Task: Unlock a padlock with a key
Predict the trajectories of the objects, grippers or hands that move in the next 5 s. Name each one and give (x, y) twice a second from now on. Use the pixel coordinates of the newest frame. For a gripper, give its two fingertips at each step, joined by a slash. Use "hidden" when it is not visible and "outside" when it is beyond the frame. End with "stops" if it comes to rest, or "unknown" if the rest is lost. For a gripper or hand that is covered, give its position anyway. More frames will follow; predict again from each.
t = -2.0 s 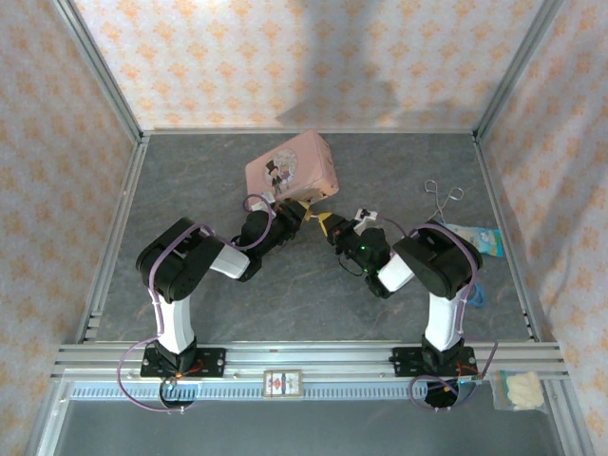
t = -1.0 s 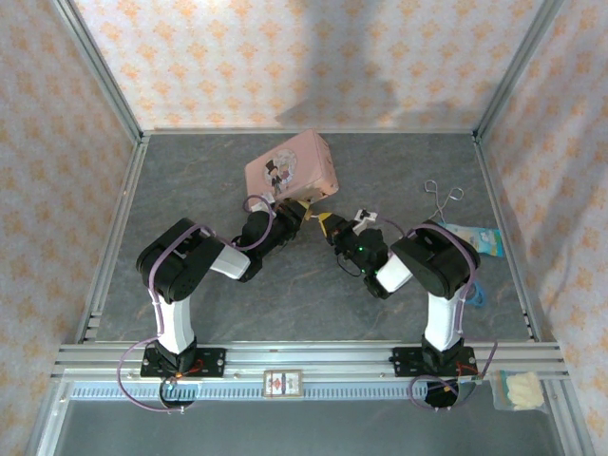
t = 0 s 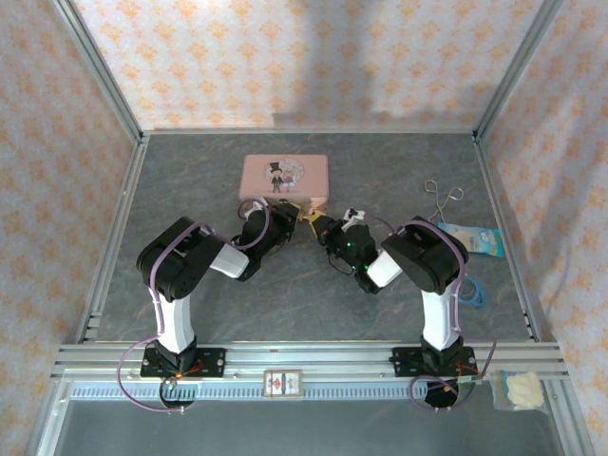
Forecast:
pink tin case: (284, 182) (282, 182) (278, 182) (277, 182) (276, 181) (275, 180) (277, 181) (278, 182) (283, 183) (292, 185) (301, 186)
robot's left gripper: (305, 208)/(306, 206) (305, 212)/(305, 211) (300, 212)/(301, 210) (300, 212)/(300, 210) (297, 211)/(298, 210) (299, 210)/(299, 209) (301, 205)/(301, 204) (299, 208)/(299, 207) (299, 204)/(300, 204) (308, 218)/(309, 217) (311, 223)/(312, 222)
robot's right gripper: (307, 221)/(307, 221) (305, 224)/(305, 224) (301, 224)/(301, 224) (301, 224)/(301, 224) (297, 223)/(297, 223) (294, 224)/(294, 224) (296, 221)/(296, 221) (294, 223)/(294, 223) (295, 218)/(296, 228) (306, 216)/(317, 219) (301, 238)/(309, 232)

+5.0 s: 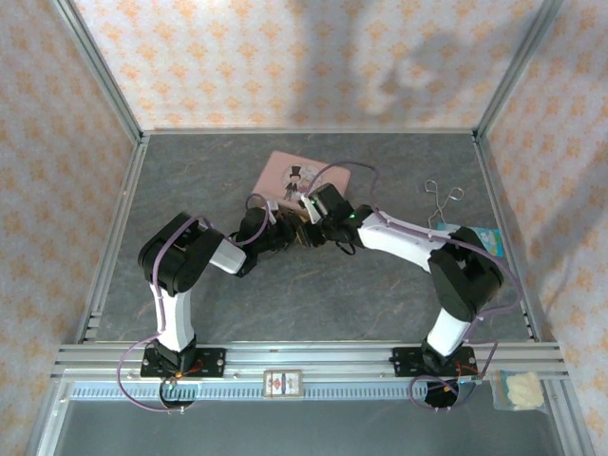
robot's left gripper: (311, 223)/(312, 221) (313, 224)/(314, 223) (312, 223)/(313, 222) (312, 224)/(313, 223) (312, 223)/(313, 222) (309, 224)/(310, 223) (294, 226)/(303, 217) (264, 208)/(278, 194) (247, 219)/(263, 203) stops
robot's right gripper: (301, 238)/(309, 231) (306, 245)/(313, 237) (307, 239)/(308, 239) (305, 242)/(305, 242) (304, 242)/(309, 239) (309, 217)/(320, 211) (312, 217)/(324, 212) (287, 241)/(299, 232) (289, 243)/(300, 234) (295, 243)/(307, 232) (296, 240)/(306, 230)

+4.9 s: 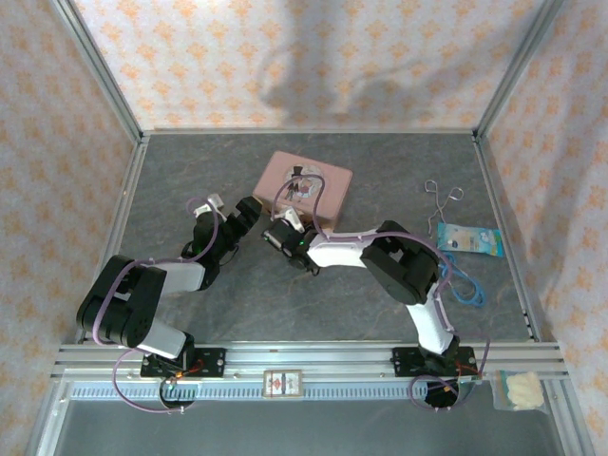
pink tin case: (302, 188) (302, 184) (302, 182) (303, 181) (310, 173) stops
robot's left gripper: (249, 214)/(263, 199) (250, 215)/(263, 200) (249, 214)/(261, 199) (249, 212)/(261, 198) (267, 224)/(271, 216) (274, 227)/(276, 219) (272, 216)/(275, 209) (271, 215)/(274, 208) (269, 216)/(272, 209) stops
robot's right gripper: (297, 240)/(307, 229) (295, 234)/(303, 228) (292, 235)/(303, 228) (293, 238)/(299, 233) (298, 228)/(301, 227) (300, 227)/(311, 222) (289, 219)/(300, 214) (292, 229)/(305, 223) (297, 225)/(303, 220) (298, 220)/(301, 216) (293, 210)/(294, 205)

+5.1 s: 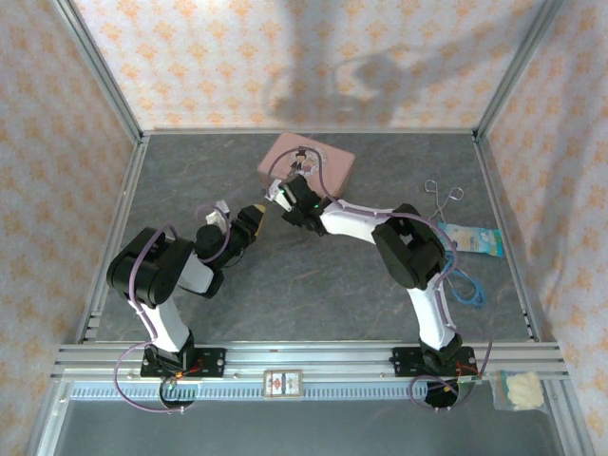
brass padlock: hidden hidden (266, 208) (266, 208) hidden hidden hidden hidden (265, 245) stops
robot's left gripper: (266, 214)/(268, 207) (259, 217)/(261, 209) (230, 194)/(237, 185) (200, 189)/(224, 176) (238, 182)/(260, 180) (271, 196)/(287, 196) (278, 198)/(286, 198) (274, 229)/(282, 229) (242, 204)/(274, 203) (182, 202)/(215, 193) (174, 222)/(207, 216)
robot's right gripper: (291, 207)/(292, 203) (274, 194)/(275, 191) (283, 237)/(283, 236) (309, 217)/(315, 213) (360, 195)/(384, 194) (382, 192)/(414, 197) (383, 190)/(414, 195) (386, 190)/(419, 194) (403, 203)/(436, 205) (405, 215)/(439, 216) (407, 210)/(441, 211)

